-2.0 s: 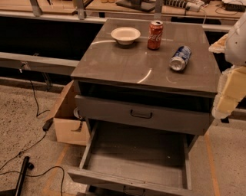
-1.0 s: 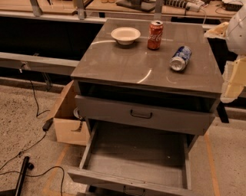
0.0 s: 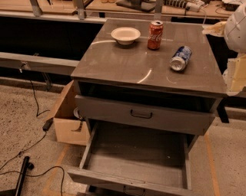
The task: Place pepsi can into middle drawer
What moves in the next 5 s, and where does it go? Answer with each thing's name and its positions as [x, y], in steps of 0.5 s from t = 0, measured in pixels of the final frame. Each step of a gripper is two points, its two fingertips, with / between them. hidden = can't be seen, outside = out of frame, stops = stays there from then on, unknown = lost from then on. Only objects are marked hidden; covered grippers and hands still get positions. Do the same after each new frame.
blue pepsi can: [181, 58] [181, 58] [181, 58] [181, 58] [181, 58] [181, 58] [181, 58] [181, 58] [182, 58] [184, 57] [188, 51]
robot gripper with yellow fingers: [203, 32]/[229, 94] [209, 27]/[240, 86] [205, 32]/[241, 80] [197, 37]/[238, 75] [193, 30]/[236, 69] [188, 28]/[230, 66] [176, 36]/[218, 67] [168, 45]/[205, 68] [170, 52]/[194, 67] [173, 54]/[191, 65] [177, 47]/[195, 60]

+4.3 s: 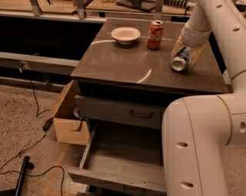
blue pepsi can: [182, 59] [186, 53] [191, 47] [194, 41] [193, 39] [189, 53] [186, 61] [182, 70] [170, 93] [154, 119] [148, 131]
robot gripper with yellow fingers: [172, 56]/[190, 67] [176, 49]/[194, 62] [180, 42]/[198, 56] [182, 37]/[201, 52] [181, 34]/[201, 51] [175, 45]/[198, 65] [172, 54]/[195, 74] [169, 63]/[192, 83] [157, 84]/[180, 106] [142, 110]/[165, 130] [137, 125]/[159, 141]

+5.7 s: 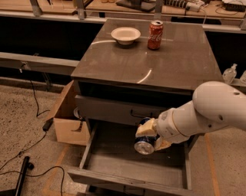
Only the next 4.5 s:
blue pepsi can: [146, 136] [145, 140] [144, 145] [142, 151] [141, 156] [138, 156] [135, 157] [135, 159] [135, 162] [135, 164]
robot gripper with yellow fingers: [136, 136]/[156, 149] [135, 140]/[153, 153] [135, 145]/[151, 157] [134, 152]/[149, 162] [133, 157]/[146, 166] [131, 157]/[143, 165] [128, 157]/[140, 165] [132, 155]/[145, 163] [136, 152]/[149, 162] [139, 151]/[152, 161]

